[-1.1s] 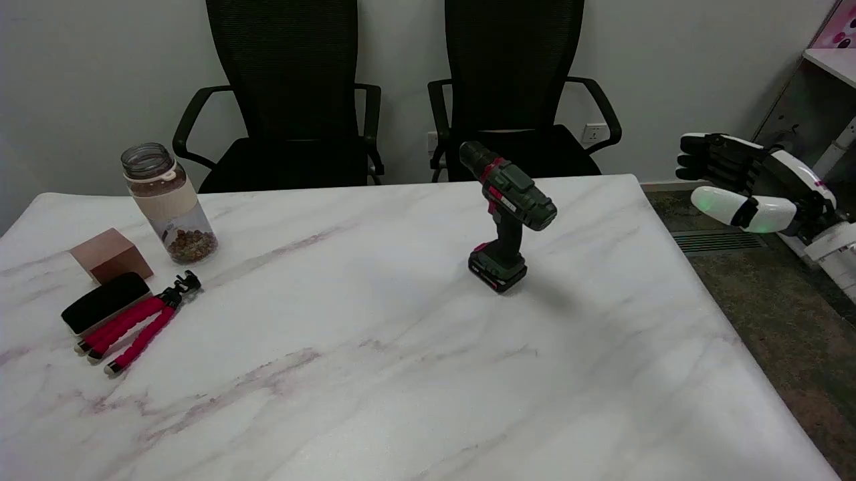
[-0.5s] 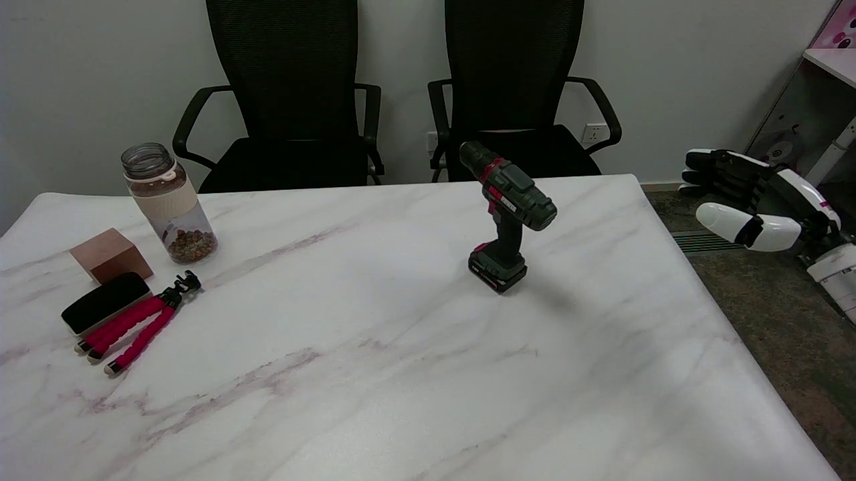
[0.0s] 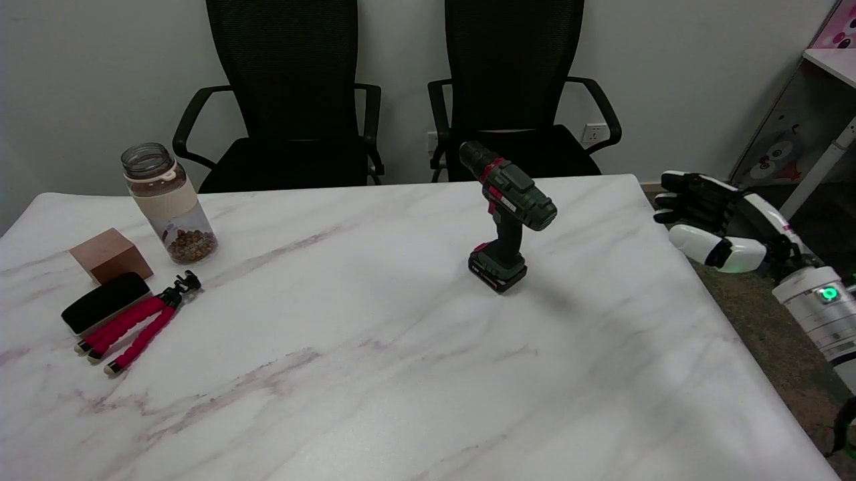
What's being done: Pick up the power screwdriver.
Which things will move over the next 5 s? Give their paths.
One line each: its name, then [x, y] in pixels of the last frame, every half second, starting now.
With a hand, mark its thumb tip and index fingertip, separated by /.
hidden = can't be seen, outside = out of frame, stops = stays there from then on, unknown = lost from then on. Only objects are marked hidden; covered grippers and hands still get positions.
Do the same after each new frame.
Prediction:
black and white robot hand: [671, 234]/[662, 179] [629, 244]/[628, 189] [587, 255]/[594, 198] [547, 261]/[561, 204] [515, 249]/[530, 196] [496, 234]/[515, 190] [484, 224]/[506, 184] [475, 216]/[499, 182] [470, 210]/[492, 185] [471, 204]/[488, 193] [471, 197]/[488, 193]

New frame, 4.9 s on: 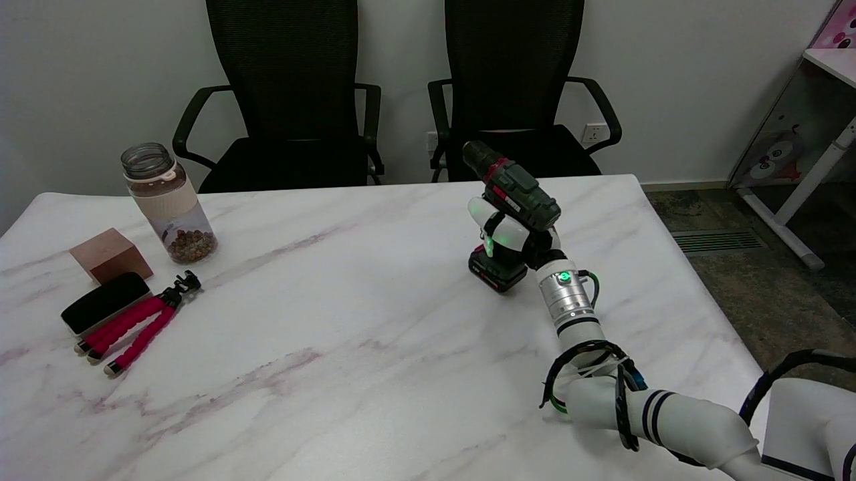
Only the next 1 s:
dark green and red power screwdriver: [511, 216] [504, 192] [496, 151]
black and white robot hand: [472, 202]/[490, 198] [465, 178]/[483, 174] [455, 139]/[473, 135]

